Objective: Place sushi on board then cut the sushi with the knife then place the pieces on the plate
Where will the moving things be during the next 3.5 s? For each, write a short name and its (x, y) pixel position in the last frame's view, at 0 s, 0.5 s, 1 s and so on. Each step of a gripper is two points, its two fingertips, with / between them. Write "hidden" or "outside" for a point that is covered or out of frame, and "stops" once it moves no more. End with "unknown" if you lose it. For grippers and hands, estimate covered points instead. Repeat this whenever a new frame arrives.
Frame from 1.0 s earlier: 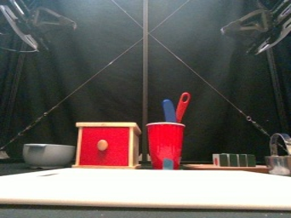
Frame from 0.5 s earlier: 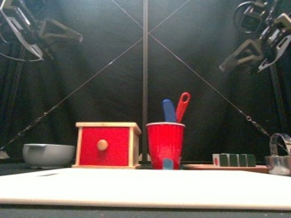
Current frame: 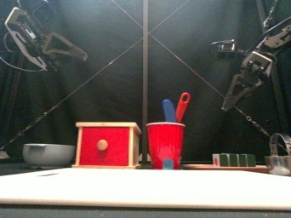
green toy sushi roll: (234, 160) (234, 160) (234, 160) (233, 160) (231, 155) (227, 132) (229, 121) (220, 122)
left gripper: (86, 57)/(85, 60) (86, 60)/(85, 63) (86, 62)/(84, 64) (86, 63)/(84, 66) (86, 65)/(84, 68) (86, 66)/(83, 69) (84, 68)/(82, 71) (84, 71)/(82, 73)
right gripper: (224, 110)/(223, 109) (232, 132)/(225, 131) (235, 144)/(228, 143) (237, 156)/(232, 154) (237, 160)/(234, 158) (228, 134)/(230, 132) (227, 122)/(236, 121) (210, 123)/(232, 122)

